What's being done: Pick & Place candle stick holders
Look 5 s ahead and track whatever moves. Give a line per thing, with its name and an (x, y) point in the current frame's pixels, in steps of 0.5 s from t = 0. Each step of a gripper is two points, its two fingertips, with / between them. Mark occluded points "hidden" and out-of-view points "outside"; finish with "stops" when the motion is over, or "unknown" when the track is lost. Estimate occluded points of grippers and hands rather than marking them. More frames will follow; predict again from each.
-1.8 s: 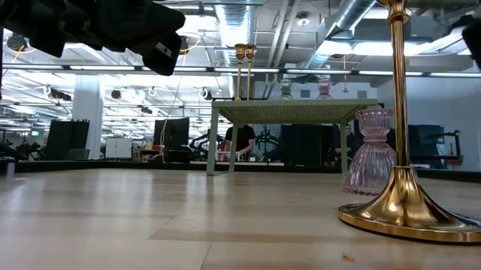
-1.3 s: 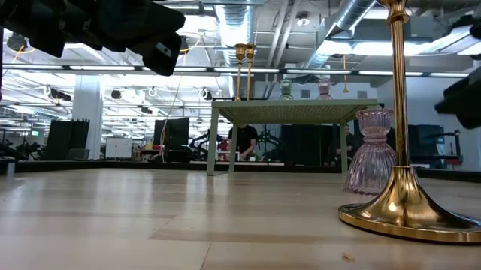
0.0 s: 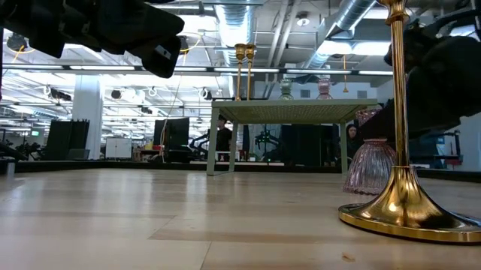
pink ribbed glass candle holder: (374, 152) (374, 143) (377, 102) (361, 50) (350, 63) (340, 74) (336, 78) (331, 83) (329, 81) (327, 80) (325, 79)
robot's right gripper: (359, 135)/(353, 143) (358, 139)/(355, 143) (359, 86)/(355, 96) (340, 29)/(339, 38) (326, 51)/(330, 55) (326, 70)/(331, 73) (320, 86)/(326, 88) (320, 86)/(331, 90) (334, 26)/(336, 47) (360, 6)/(353, 34) (326, 46)/(326, 48)

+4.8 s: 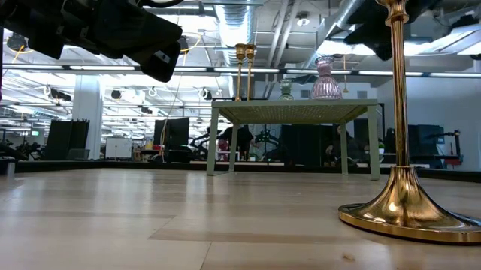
robot's left gripper: (175, 26)/(174, 25) (175, 26)/(174, 26) (175, 26)/(174, 26) (175, 26)/(174, 26) (175, 27)/(174, 26) (175, 27)/(174, 26) (172, 35)/(171, 34) (145, 6)/(145, 6) (129, 31)/(129, 31) stops
robot's right gripper: (350, 24)/(346, 41) (311, 59)/(311, 59) (312, 75)/(312, 75) (315, 85)/(315, 85) (338, 26)/(338, 26) (401, 15)/(401, 15) (394, 33)/(394, 33) (405, 23)/(405, 23) (410, 31)/(410, 31) (391, 42)/(391, 42) (385, 45)/(385, 45)

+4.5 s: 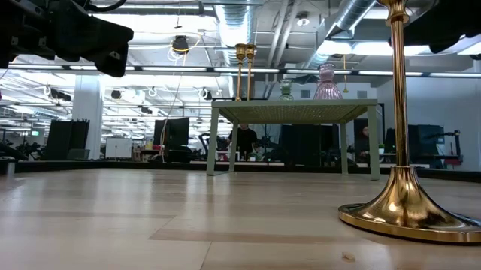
tall gold candlestick: (403, 121) (403, 121) (403, 121) (403, 121) (403, 121) (401, 120) (357, 96) (313, 73) (275, 55) (263, 58) (252, 62)
robot's right gripper: (391, 42)/(391, 42) (385, 45)/(385, 45) (387, 44)/(387, 44) (411, 70)/(411, 70) (422, 117)/(412, 125) (442, 112)/(381, 153) (375, 163)/(368, 168) (308, 98)/(308, 99) (250, 75)/(250, 75) (228, 58)/(228, 58) (237, 78)/(237, 78)

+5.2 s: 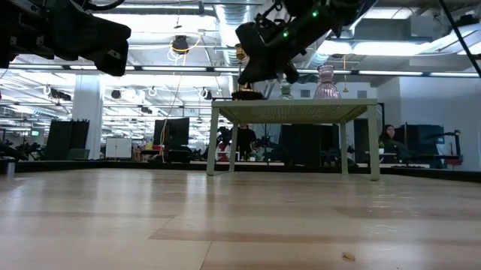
robot's left gripper: (127, 29)/(126, 29) (127, 29)/(126, 29) (127, 29)/(126, 29) (127, 29)/(126, 29) (127, 30)/(126, 29) (127, 31)/(126, 30) (127, 31)/(126, 30) (108, 29)/(107, 28) (77, 29)/(76, 28) (73, 27)/(72, 27) (92, 32)/(92, 32)
robot's right gripper: (239, 82)/(239, 82) (247, 92)/(247, 92) (245, 91)/(249, 93) (242, 90)/(249, 92) (246, 88)/(258, 91) (262, 73)/(272, 77) (284, 62)/(283, 68) (288, 64)/(288, 64) (244, 46)/(244, 46) (229, 40)/(229, 40) (230, 42)/(230, 42)

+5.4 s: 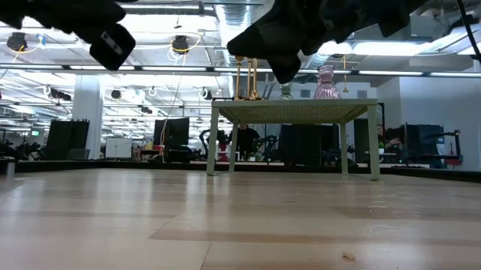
robot's left gripper: (119, 13)/(118, 12) (129, 30)/(129, 30) outside outside outside outside outside outside outside outside outside
robot's right gripper: (231, 46)/(231, 46) (233, 54)/(233, 54) (246, 79)/(246, 79) (245, 79)/(245, 79) (249, 86)/(249, 86) stops

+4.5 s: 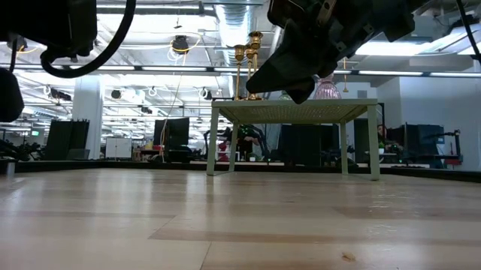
green ribbed glass candle holder: hidden (33, 124) (57, 128) (127, 80) (191, 39) (238, 24) (272, 16) (259, 29) (235, 39) (231, 48) (228, 56)
robot's left gripper: outside outside (63, 119)/(60, 112) (113, 71)/(112, 66) (173, 22)/(172, 18) (227, 2)/outside (261, 1)/outside (252, 16)/(252, 14) (227, 45)/(227, 43) (231, 46)/(230, 42) (214, 36)/(213, 32)
robot's right gripper: (250, 86)/(250, 86) (252, 84)/(252, 84) (293, 105)/(293, 105) (301, 100)/(301, 100) (334, 100)/(334, 100) (352, 103)/(352, 103) (364, 104)/(364, 104) (365, 105)/(365, 105) (357, 105)/(357, 105) (300, 75)/(300, 75) (264, 22)/(265, 22)

